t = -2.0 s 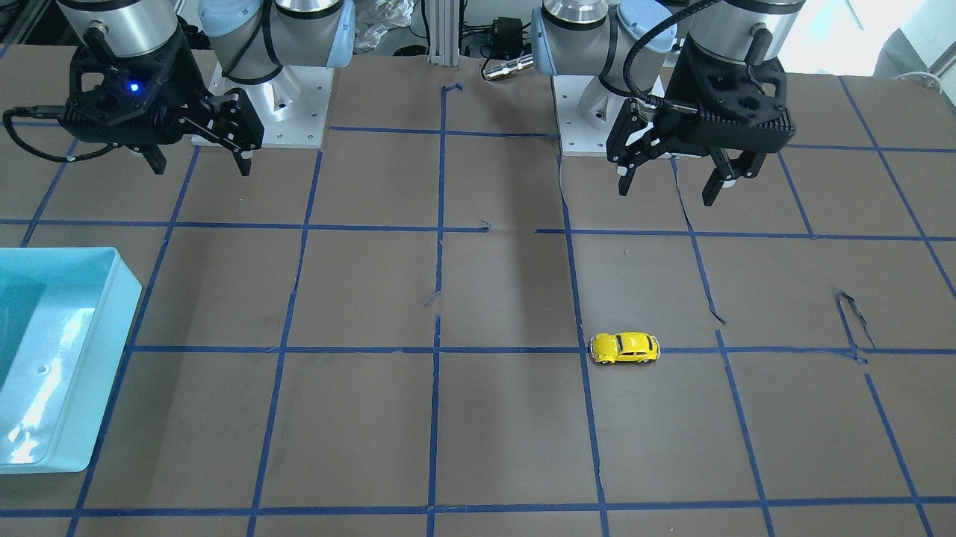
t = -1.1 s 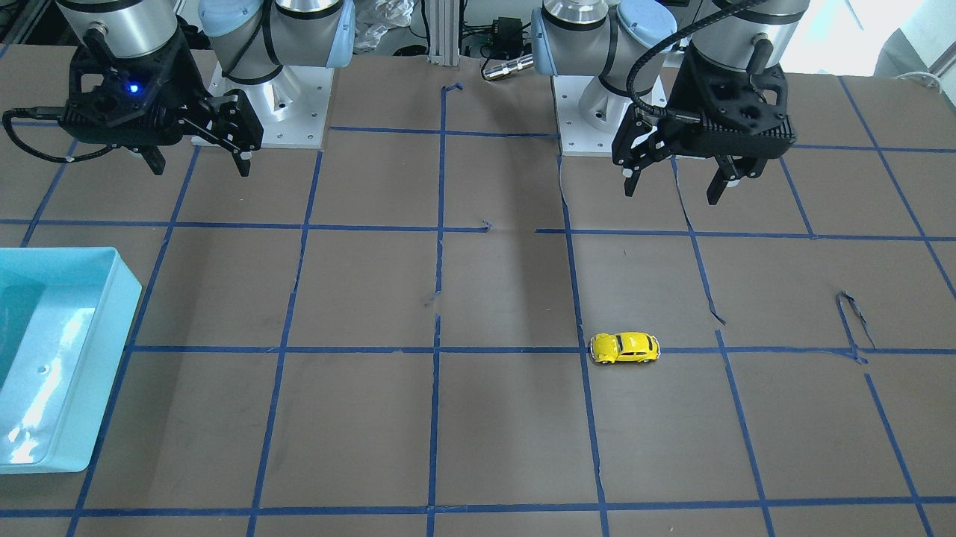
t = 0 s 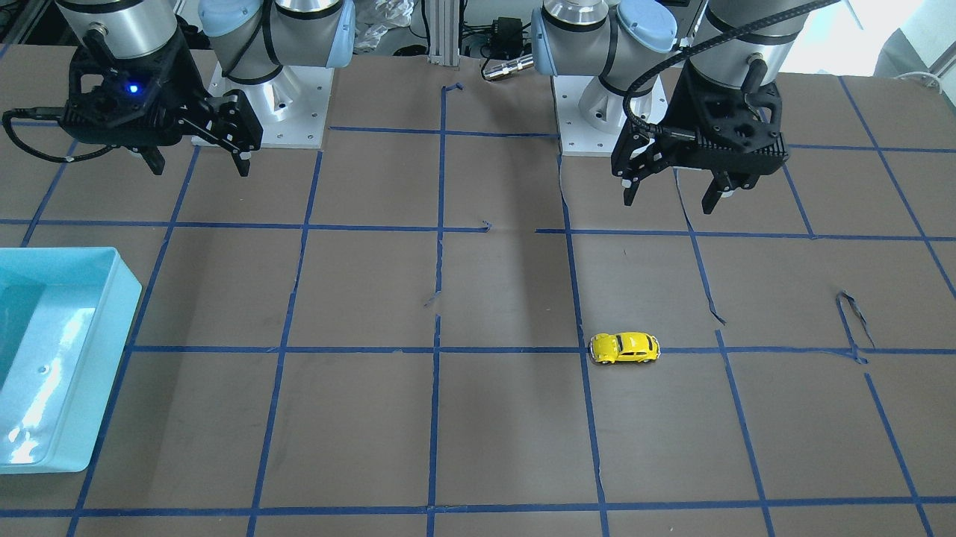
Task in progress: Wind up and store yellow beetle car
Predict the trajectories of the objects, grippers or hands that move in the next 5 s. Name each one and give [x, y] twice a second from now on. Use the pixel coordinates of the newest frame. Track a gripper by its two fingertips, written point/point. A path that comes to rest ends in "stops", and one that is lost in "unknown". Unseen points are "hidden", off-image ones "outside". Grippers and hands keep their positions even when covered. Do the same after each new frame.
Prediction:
robot's left gripper: [701, 209]/[629, 202] [702, 208]/[628, 200] [700, 204]/[626, 197] [688, 211]/[617, 197] [663, 228]/[610, 192] [640, 288]/[617, 235] [623, 345]/[616, 293] [636, 358]/[627, 306] [632, 359]/[620, 311] stops

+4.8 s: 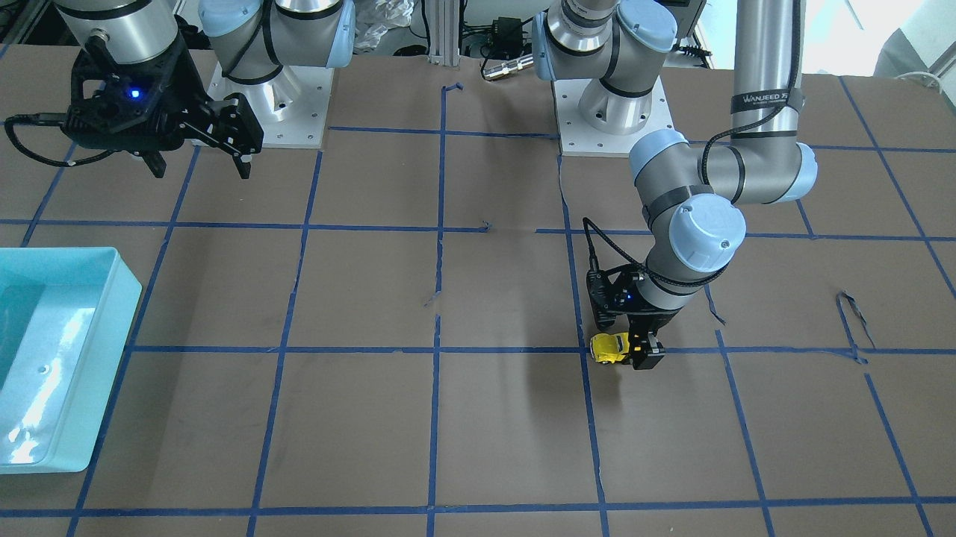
yellow beetle toy car: [624, 348] [624, 348] [629, 348] [636, 348] [652, 348] [668, 348] [679, 348] [689, 349] [604, 352] [465, 355] [327, 359]
robot's left gripper: [626, 360]/[615, 316] [629, 361]/[617, 316] [630, 364]/[618, 321] [627, 356]/[622, 333] [653, 358]/[647, 335] [684, 358]/[677, 336] [708, 358]/[700, 336] [720, 361]/[711, 335] [733, 370]/[715, 324] [719, 365]/[700, 320] [686, 343]/[661, 294]

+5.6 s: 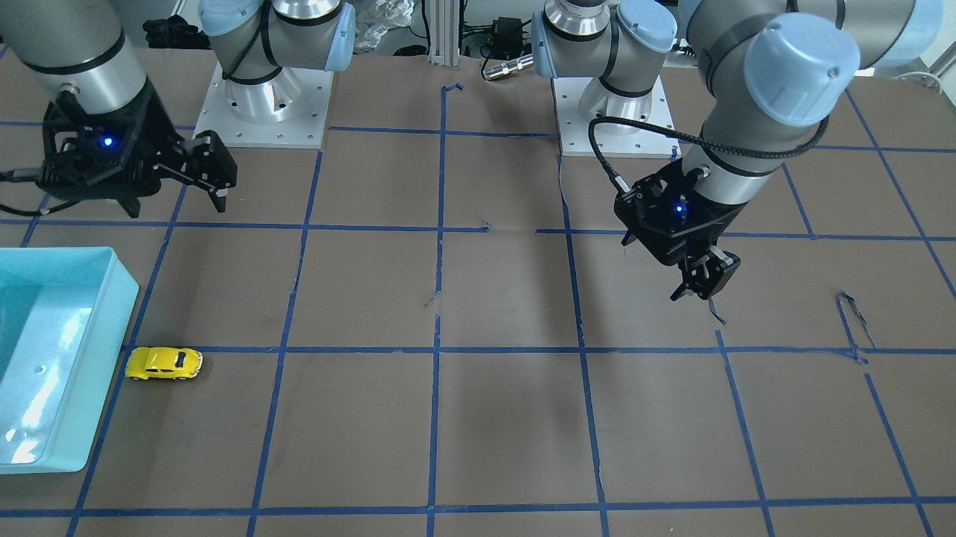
yellow beetle toy car: [164, 362] [164, 362] [164, 362] [164, 362] [164, 362] [162, 362] [161, 362] [145, 354] [111, 335] [55, 324] [8, 336]
robot's left gripper: [674, 295]/[629, 246] [661, 246]/[597, 214] [680, 186]/[607, 170] [688, 161]/[613, 156] [694, 165]/[620, 165] [712, 181]/[635, 182] [714, 180]/[637, 180] [705, 183]/[628, 182] [695, 192]/[621, 191] [715, 199]/[638, 201] [728, 201]/[648, 205]
robot's right gripper: [220, 205]/[141, 211] [178, 255]/[102, 291] [178, 300]/[128, 353] [181, 312]/[147, 366] [179, 325]/[150, 377] [178, 335]/[152, 388] [174, 344]/[158, 379] [162, 348]/[148, 374] [135, 320]/[119, 350] [48, 306]/[28, 339] outside

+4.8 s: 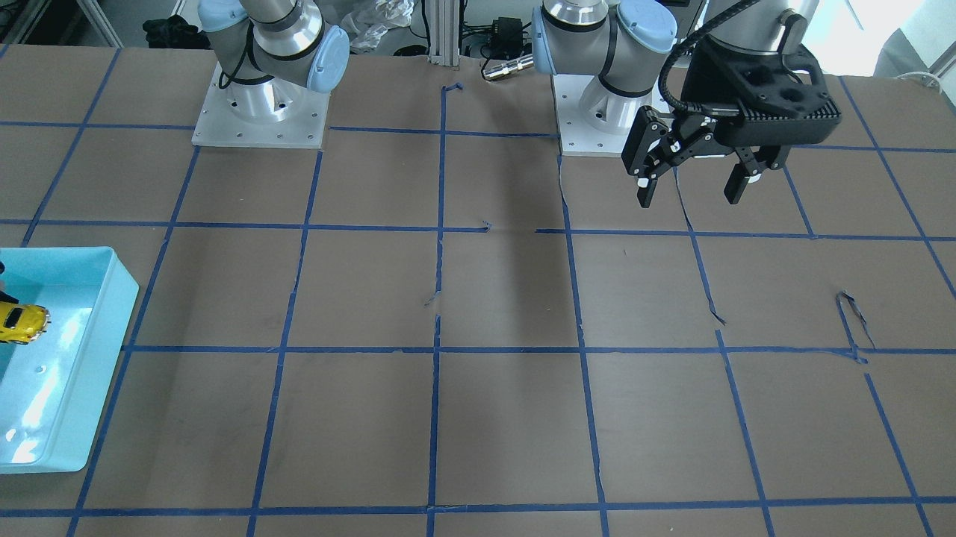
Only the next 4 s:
yellow beetle toy car: [13, 321] [3, 354] [15, 369] [27, 380] stops
robot's right gripper: [11, 307]/outside outside [16, 366]/[2, 396] [17, 354]/outside outside [53, 246]/outside [135, 223]/[58, 248] [220, 214]/[144, 230] [264, 192]/[187, 205]

